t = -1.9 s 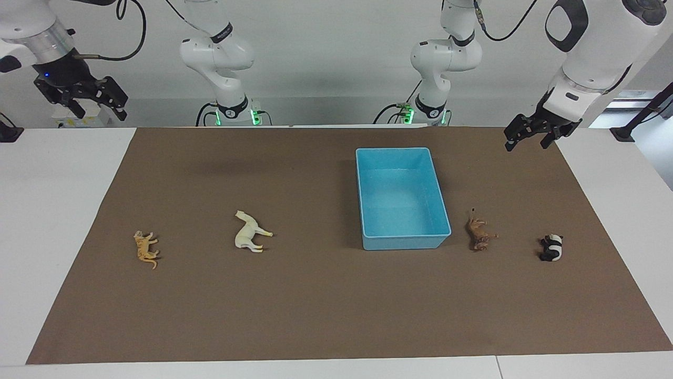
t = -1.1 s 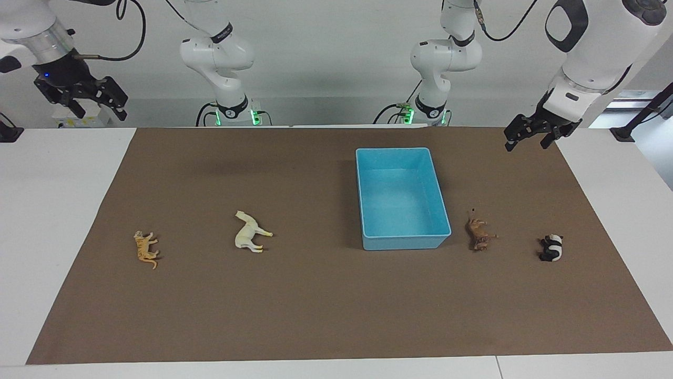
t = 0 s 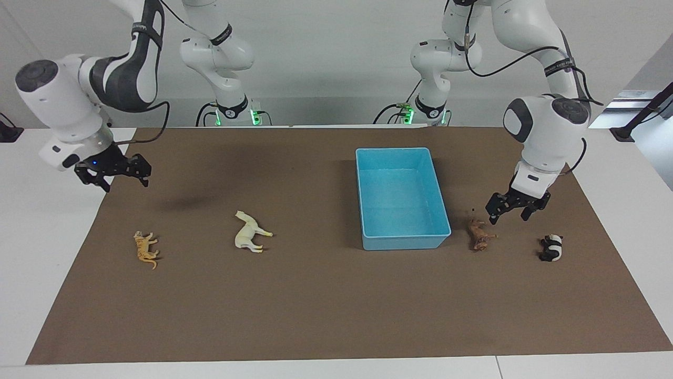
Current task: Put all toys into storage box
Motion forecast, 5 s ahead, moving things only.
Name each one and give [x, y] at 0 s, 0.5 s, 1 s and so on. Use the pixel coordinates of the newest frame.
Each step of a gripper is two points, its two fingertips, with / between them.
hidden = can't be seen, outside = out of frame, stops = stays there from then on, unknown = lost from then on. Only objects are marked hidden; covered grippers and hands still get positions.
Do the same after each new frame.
orange toy tiger: [145, 248] [145, 248] [145, 248] [145, 248] [143, 250] [141, 249] [146, 226] [166, 188] [196, 169] stops
brown toy lion: [480, 234] [480, 234] [480, 234] [480, 234] [480, 234] [480, 235] [482, 237] [487, 238] [496, 228] [483, 207] [420, 206]
robot's left gripper: [495, 229]/[524, 224] [493, 234]/[522, 228] [487, 240]/[515, 234] [477, 242]/[506, 238] [475, 240]/[504, 236] [473, 241]/[501, 238] [472, 244]/[500, 241] [480, 246]/[493, 244] [492, 239]/[506, 237] [485, 211]/[500, 207] [416, 201]/[436, 195]
robot's right gripper: [114, 203]/[149, 197] [119, 230]/[152, 218] [117, 243]/[150, 230] [125, 250]/[155, 237] [134, 250]/[152, 242] [135, 252]/[153, 243] [126, 227]/[145, 218] [165, 179]/[186, 175] [195, 160]/[216, 159] stops

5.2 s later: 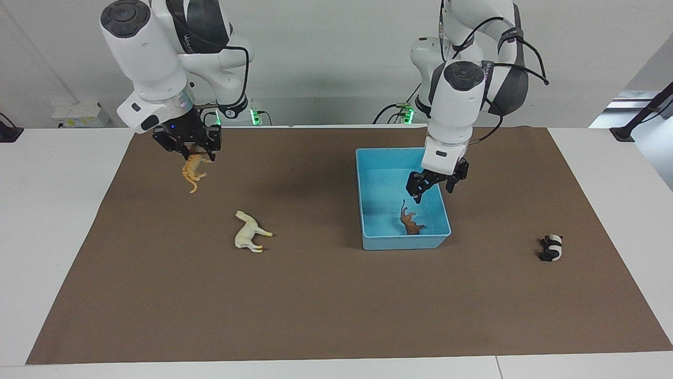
orange toy tiger: [192, 167] [241, 156] [336, 143] [387, 163] [391, 182] [383, 195] stops
black and white toy panda: [551, 247] [551, 247] [551, 247] [551, 247] [551, 247] [551, 247] [552, 246] [546, 240] [484, 221] [397, 225] [374, 225]
robot's left gripper: [419, 202]/[448, 192] [497, 205]/[531, 201] [554, 217]/[591, 220] [542, 228]/[575, 234] [538, 241]/[571, 247] [537, 246]/[570, 252] [542, 251]/[556, 253] [548, 245]/[563, 246] [476, 223]/[490, 219] [419, 206]/[448, 197] [491, 190]/[526, 183]
robot's right gripper: [190, 159]/[212, 159] [235, 149]/[256, 152] [344, 132]/[362, 137] [389, 163]/[407, 167] [382, 165]/[411, 171] [315, 160]/[346, 174] [230, 214]/[260, 226] [226, 219]/[256, 223] [226, 231]/[255, 233] [228, 239]/[256, 241] [238, 236]/[253, 237]

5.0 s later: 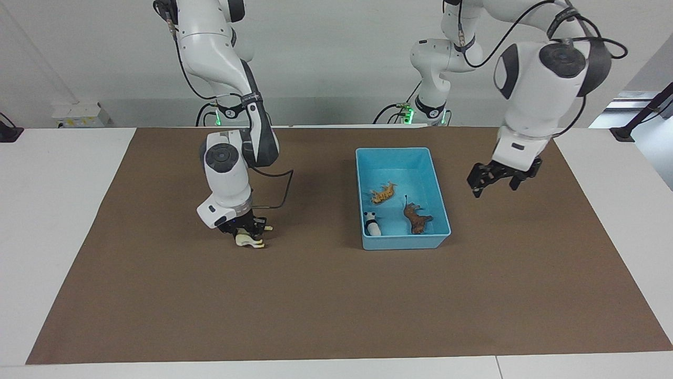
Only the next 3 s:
cream toy horse: [249, 233] [321, 214] [392, 195] [396, 211] [392, 221] stops
robot's left gripper: [501, 187]/[535, 180] [517, 138]/[552, 132] [512, 138]/[546, 133] [513, 141]/[548, 137] [511, 141]/[546, 138] [510, 141]/[545, 138] [506, 141]/[540, 139]
robot's right gripper: [238, 234]/[254, 236] [313, 189]/[330, 195] [389, 193]/[406, 197] [377, 183]/[406, 193] [253, 175]/[286, 186] [119, 172]/[157, 172] [103, 125]/[141, 126]

